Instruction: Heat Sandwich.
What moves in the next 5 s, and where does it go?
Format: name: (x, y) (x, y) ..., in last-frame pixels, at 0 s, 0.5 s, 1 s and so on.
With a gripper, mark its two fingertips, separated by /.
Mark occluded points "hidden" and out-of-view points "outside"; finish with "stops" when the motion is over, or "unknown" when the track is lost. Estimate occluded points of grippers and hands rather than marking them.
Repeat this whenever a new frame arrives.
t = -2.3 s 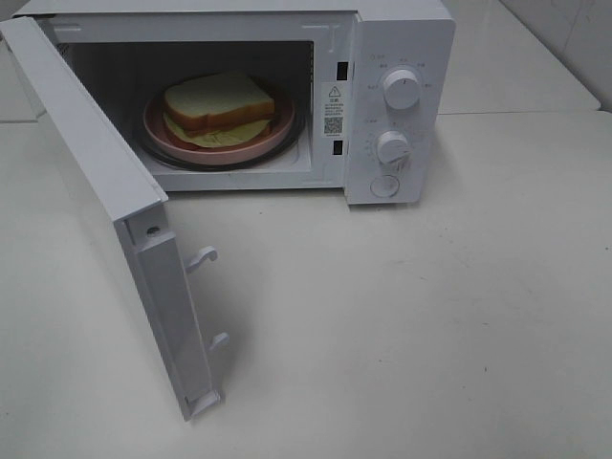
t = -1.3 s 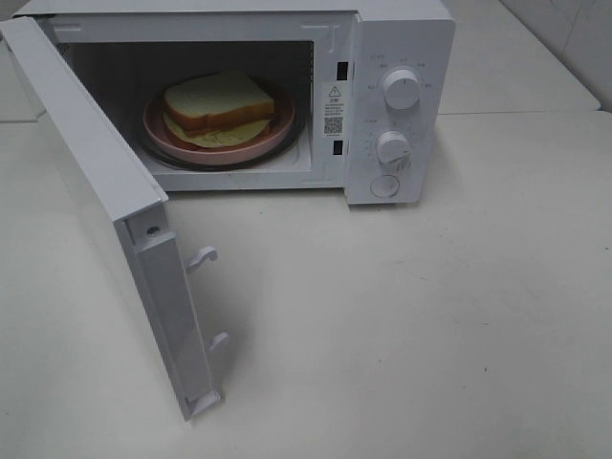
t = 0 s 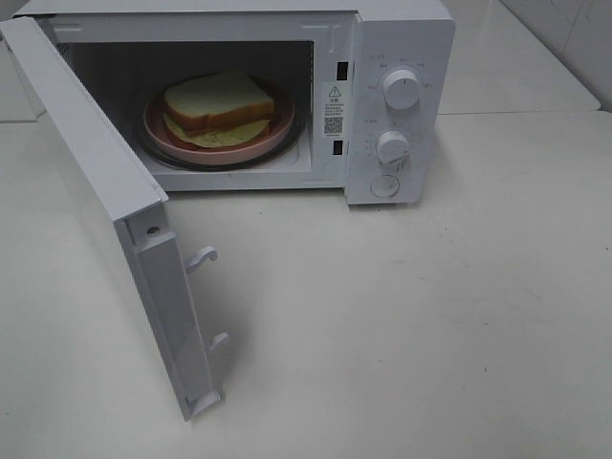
white microwave door: (113, 206) (113, 206) (113, 206) (113, 206) (113, 206) (122, 199) (169, 165) (190, 130) (193, 121) (193, 119) (193, 116)
left gripper: outside outside outside outside outside (24, 139)/(30, 146) (108, 127)/(116, 133) (185, 109)/(196, 110) (235, 101)/(247, 101) (263, 98)/(274, 98) (265, 93)/(277, 93)

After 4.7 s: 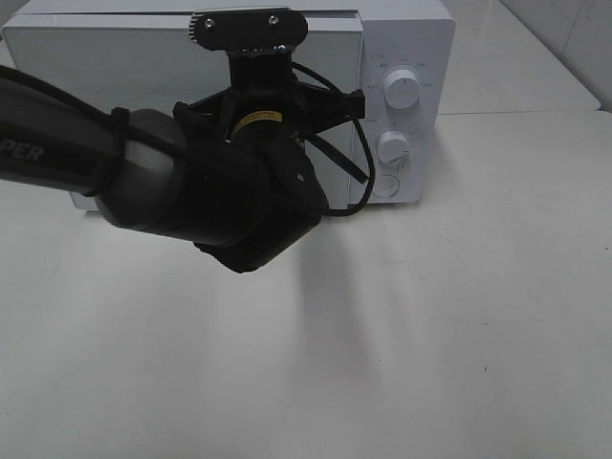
left gripper: (270, 98)/(281, 98) (262, 90)/(274, 90) (274, 89)/(285, 89) (299, 79)/(310, 79) (296, 99)/(308, 98) (222, 183)/(236, 179) (149, 268)/(164, 261) outside outside outside outside

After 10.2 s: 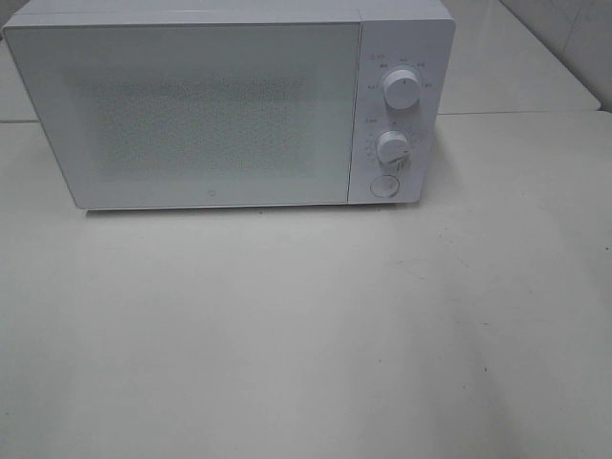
right gripper: outside (462, 95)/(471, 88) (397, 114)/(426, 110) (363, 131)/(424, 129) (361, 146)/(427, 146) (361, 158)/(425, 157) (356, 166)/(422, 164) (362, 158)/(422, 157) (368, 152)/(419, 152) (372, 151)/(413, 150) (376, 146)/(408, 151)

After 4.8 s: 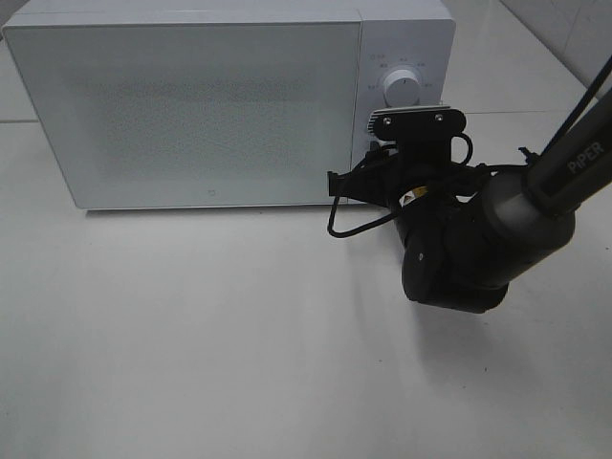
right gripper: (375, 149)/(409, 148) (379, 140)/(407, 156) (386, 133)/(399, 162) (390, 130)/(394, 164) (388, 131)/(393, 172) (389, 135)/(393, 185) (402, 143)/(404, 190) (415, 152)/(416, 195) (435, 161)/(435, 197) (459, 171)/(458, 198) (517, 201)/(518, 219)

